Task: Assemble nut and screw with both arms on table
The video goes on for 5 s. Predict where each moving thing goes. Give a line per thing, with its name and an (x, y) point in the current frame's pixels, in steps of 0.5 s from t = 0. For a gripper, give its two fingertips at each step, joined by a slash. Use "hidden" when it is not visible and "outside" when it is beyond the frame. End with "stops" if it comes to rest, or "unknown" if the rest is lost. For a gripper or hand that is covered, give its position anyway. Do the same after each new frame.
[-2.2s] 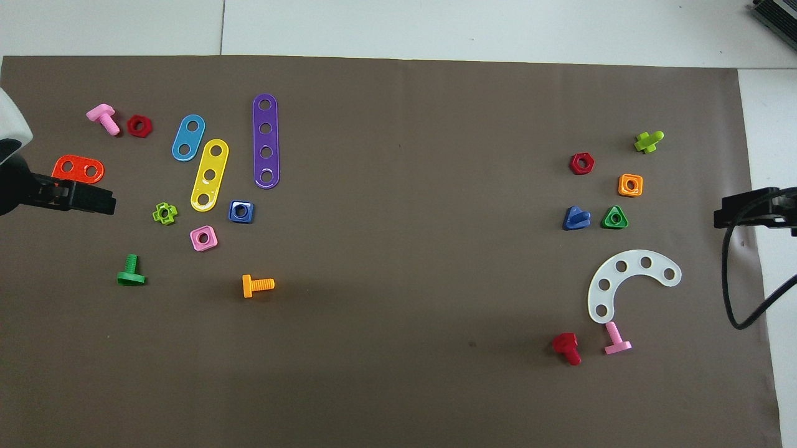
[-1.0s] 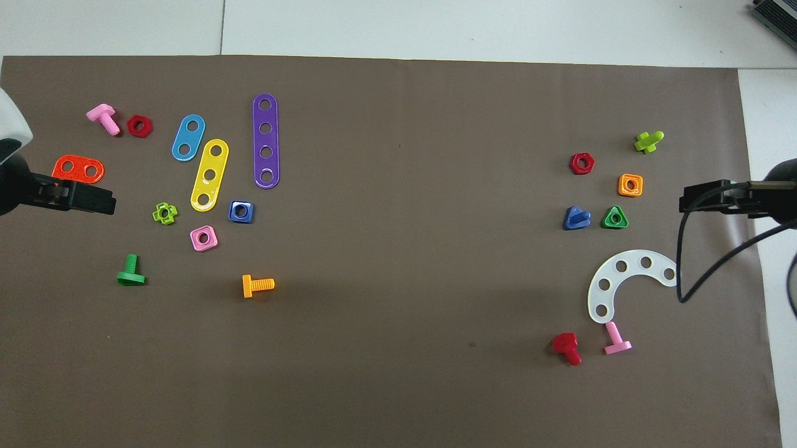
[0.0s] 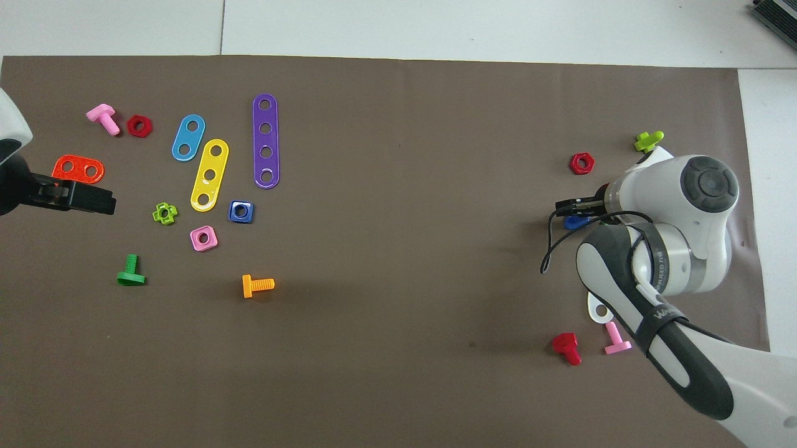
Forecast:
blue triangular-head screw: (577, 219) (577, 219) (577, 219) hidden hidden hidden hidden (406, 223) stops
robot's left gripper: (106, 204)/(38, 196) (106, 204)/(38, 196) (106, 204)/(38, 196) (106, 204)/(38, 196) (106, 204)/(38, 196) (106, 204)/(38, 196) (106, 204)/(38, 196) (106, 204)/(38, 196) (108, 204)/(41, 196) (113, 205)/(45, 196) (133, 200)/(70, 191)
robot's right gripper: (604, 210)/(563, 213) (585, 213)/(575, 214) (590, 203)/(581, 203) (535, 174)/(524, 174) (424, 198)/(414, 197) (410, 213)/(401, 213) (423, 219)/(395, 218) (498, 183)/(448, 172) (632, 170)/(574, 158) (781, 206)/(711, 196) outside/(725, 217)

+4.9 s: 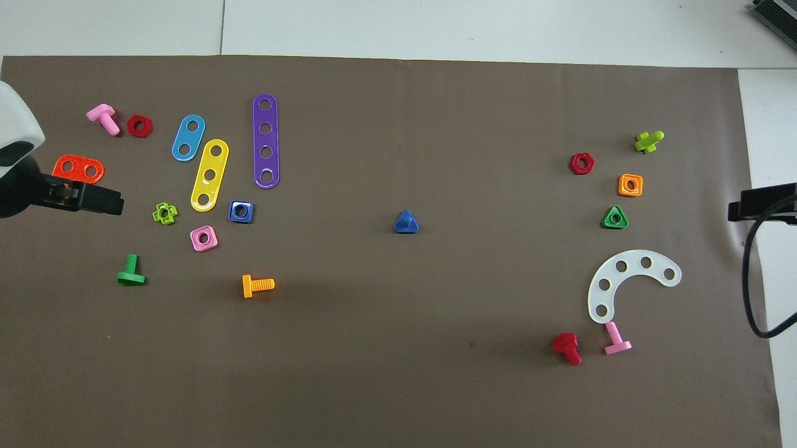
blue square nut: (242, 212) (242, 212) (242, 212) (242, 212) (242, 210) (261, 200) (332, 191) (383, 201) (396, 205) hidden hidden
robot's left gripper: (121, 201)/(56, 192) (191, 194)/(136, 186) (247, 197)/(201, 190) (262, 206)/(223, 200) (253, 207)/(230, 204) (264, 190)/(242, 187) (343, 184)/(321, 181) (393, 198)/(371, 196) (402, 199)/(380, 198) (411, 205)/(389, 204) (417, 213)/(396, 211)
robot's right gripper: outside/(733, 214) (795, 228)/(722, 219) (781, 225)/(710, 217) stops

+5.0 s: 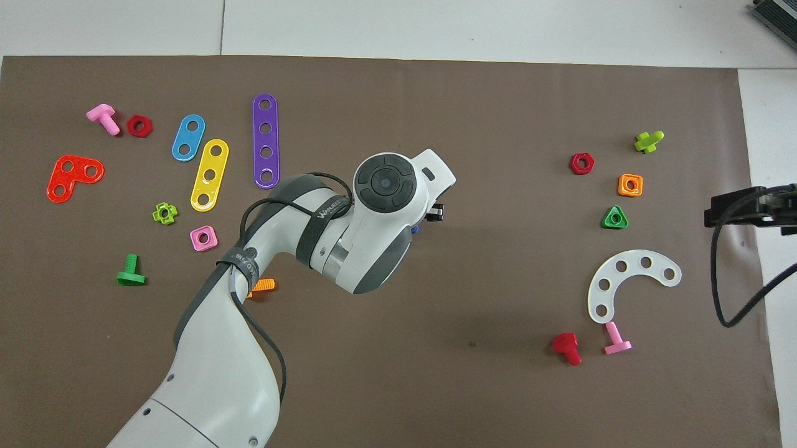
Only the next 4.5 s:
robot's left gripper: (417, 213)/(396, 211) (416, 213)/(395, 211) (420, 214)/(389, 212) (416, 207)/(372, 205) (334, 191)/(286, 190) (218, 189)/(164, 187) (112, 191)/(49, 187) (45, 187)/outside (57, 196)/outside (59, 202)/outside

